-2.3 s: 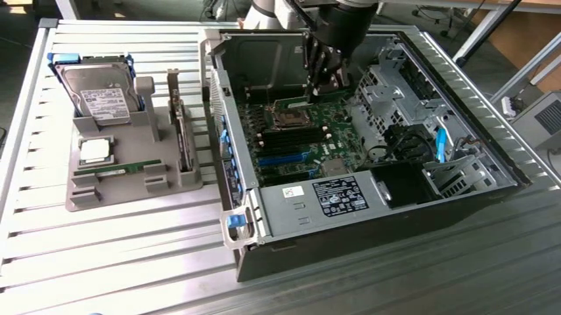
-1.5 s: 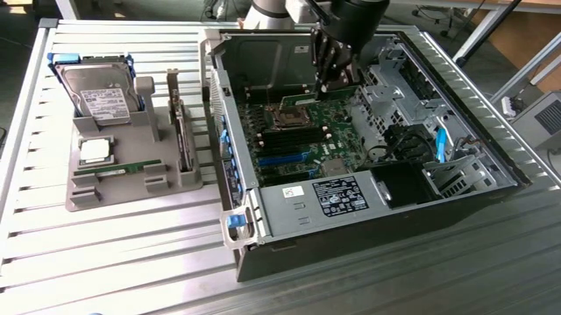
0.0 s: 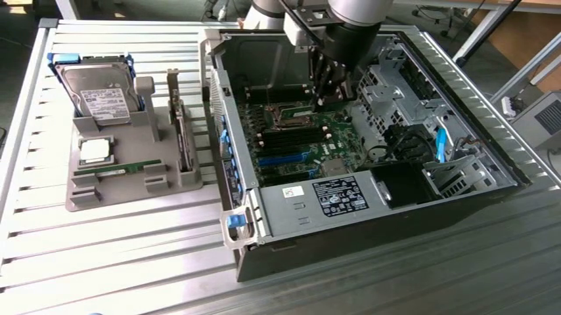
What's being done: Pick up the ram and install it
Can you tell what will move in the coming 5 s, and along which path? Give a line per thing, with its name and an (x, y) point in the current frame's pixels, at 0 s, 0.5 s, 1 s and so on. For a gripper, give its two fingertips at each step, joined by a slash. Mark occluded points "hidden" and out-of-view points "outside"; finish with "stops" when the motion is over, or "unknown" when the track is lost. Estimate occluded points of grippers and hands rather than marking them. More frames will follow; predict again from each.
green RAM stick: (312, 110) (311, 113) (309, 115) (307, 118) (305, 121) (304, 124) (302, 127) (299, 129) (298, 131) stops
black robot gripper: (316, 109)/(315, 105) (315, 112)/(314, 107) (314, 114)/(313, 109) (312, 117)/(312, 112) (310, 120)/(309, 116) (309, 122)/(308, 118) (307, 125)/(306, 121) (304, 128)/(303, 123) (303, 129)/(302, 125) stops

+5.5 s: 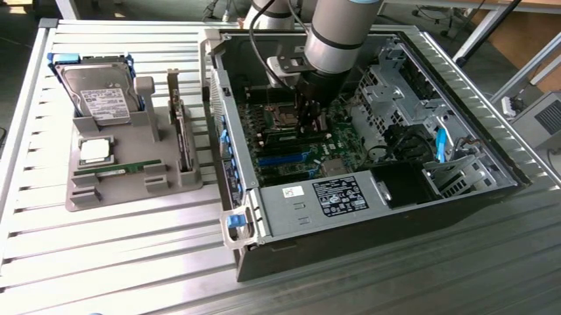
black robot gripper: (301, 134)/(300, 129) (301, 134)/(300, 129) (300, 134)/(299, 129) (300, 134)/(299, 129) (300, 134)/(299, 130) (300, 134)/(299, 130) (300, 135)/(299, 130) (300, 136)/(299, 129) (304, 129)/(302, 121) (309, 120)/(307, 113) (317, 115)/(315, 108)

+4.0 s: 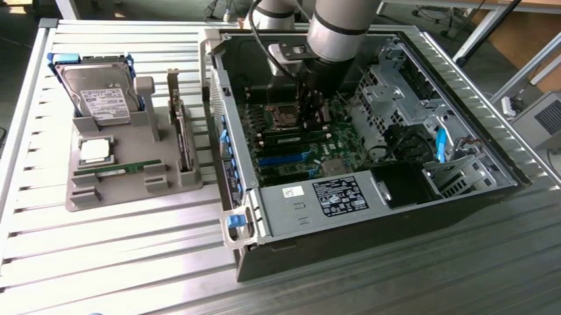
black robot gripper: (304, 129)/(302, 121) (309, 120)/(307, 113) (317, 115)/(315, 108) (329, 114)/(327, 108) (343, 114)/(341, 109) (343, 114)/(341, 109) (341, 115)/(340, 111) (338, 118)/(336, 114) (334, 122)/(332, 117) (332, 125)/(330, 121) (330, 128)/(329, 124)

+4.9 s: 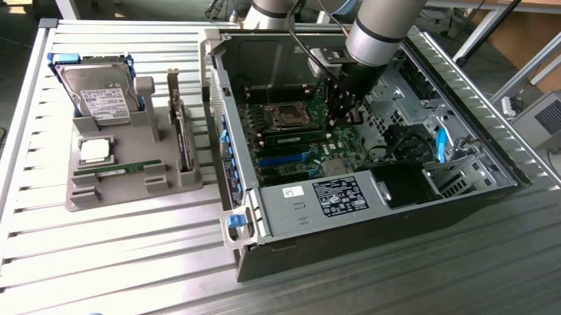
black robot gripper: (330, 128)/(329, 123) (330, 129)/(328, 125) (328, 128)/(326, 124) (324, 124)/(322, 119) (315, 121)/(314, 117) (300, 123)/(298, 118) (286, 125)/(284, 121) (277, 128)/(276, 123) (275, 129)/(275, 125) stops

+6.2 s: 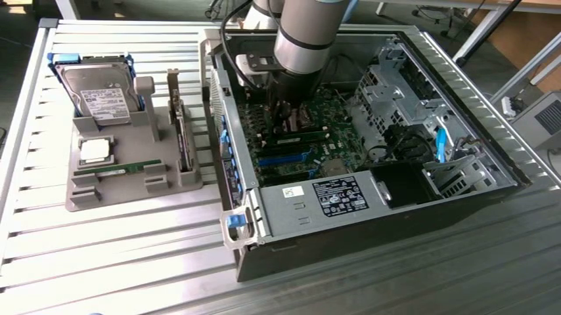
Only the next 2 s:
black robot gripper: (273, 137)/(272, 133) (277, 128)/(276, 124) (288, 123)/(287, 119) (305, 121)/(303, 117) (324, 120)/(323, 115)

